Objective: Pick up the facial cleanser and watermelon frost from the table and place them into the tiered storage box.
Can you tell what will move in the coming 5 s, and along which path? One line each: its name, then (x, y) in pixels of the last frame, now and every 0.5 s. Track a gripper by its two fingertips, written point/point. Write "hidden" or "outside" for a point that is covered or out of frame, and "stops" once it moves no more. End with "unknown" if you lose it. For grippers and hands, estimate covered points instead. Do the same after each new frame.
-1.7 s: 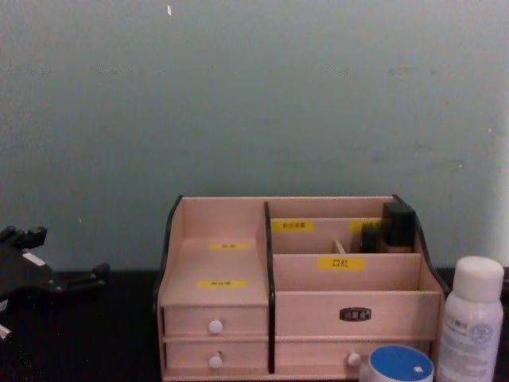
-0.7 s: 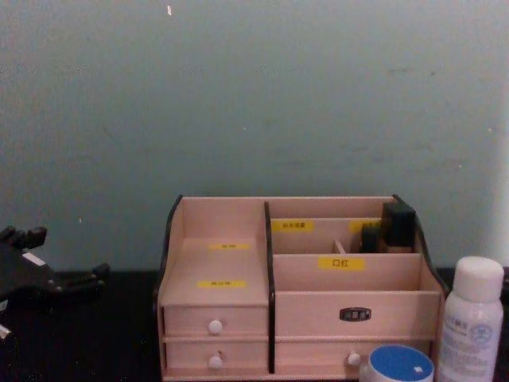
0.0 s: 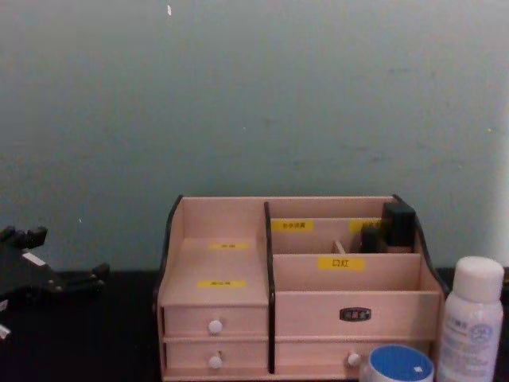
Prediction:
robot's right gripper: (495, 272)/outside (495, 272)/outside (495, 271)/outside outside outside (488, 348)/outside (458, 336)/outside (436, 332)/(488, 303) (432, 329)/(483, 302) (435, 325)/(478, 303) (441, 322)/(472, 306)

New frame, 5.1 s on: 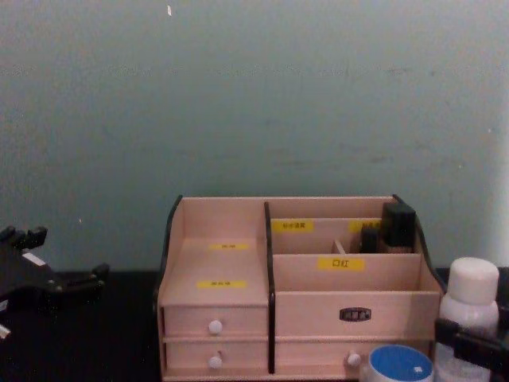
white spray bottle: (467, 326) (480, 298) (439, 251) (397, 204) (357, 167) (327, 174) (318, 184) (316, 197) (316, 210) (318, 215) (319, 219)
robot's right gripper: (441, 321)/(472, 305) (460, 282)/(491, 266) (451, 191)/(482, 181) (393, 161)/(422, 153) (338, 144)/(366, 138) (310, 152)/(337, 146) (298, 161)/(326, 155) (297, 177)/(324, 171) (297, 194)/(324, 187) (299, 202)/(326, 194) (299, 202)/(326, 194)

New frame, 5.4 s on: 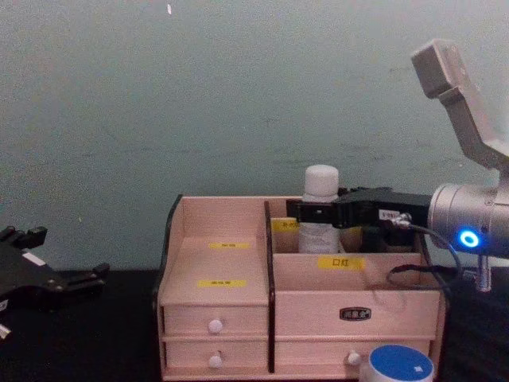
robot's right gripper: (291, 203)/(334, 191) (291, 202)/(335, 189) (316, 196)/(362, 180) (357, 264)/(400, 237) (385, 341)/(424, 302) (396, 375)/(434, 331) outside/(436, 346) outside/(428, 347) (375, 377)/(415, 339) (371, 380)/(412, 344) outside/(411, 345)

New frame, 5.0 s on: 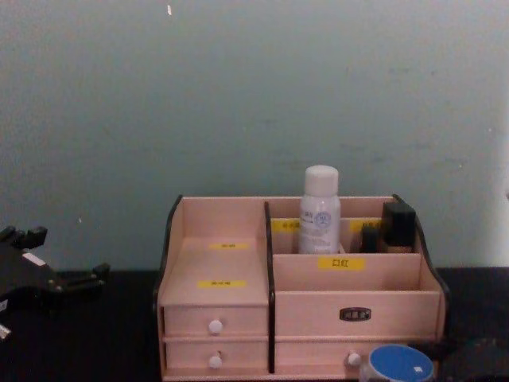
clear cream jar with blue lid: (398, 380) (398, 380) (400, 376) (397, 344) (369, 268) (319, 222) (272, 206) (239, 208) (226, 224) (223, 239) (222, 244)
robot's right gripper: outside/(411, 345) (376, 376)/(406, 349) (378, 370)/(407, 343) (375, 328)/(403, 299) (352, 253)/(382, 230) (296, 205)/(327, 186) (249, 189)/(280, 172) (216, 190)/(248, 175) (206, 208)/(238, 194) (201, 224)/(233, 208) (201, 228)/(232, 211)

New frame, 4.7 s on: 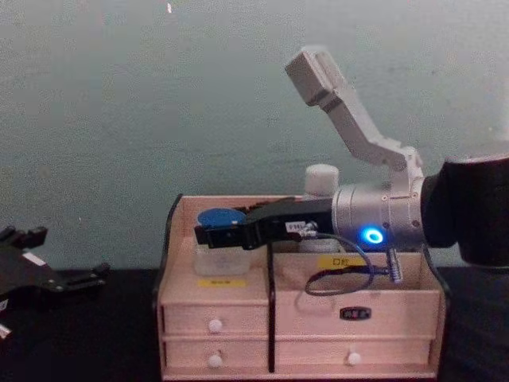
robot's right gripper: (201, 228)/(232, 212) (201, 227)/(232, 211) (195, 230)/(239, 207) (196, 225)/(240, 203) (201, 161)/(246, 143) (275, 103)/(323, 91) (404, 105)/(459, 97) (457, 180)/outside (474, 224)/outside (463, 254)/outside (463, 255)/outside

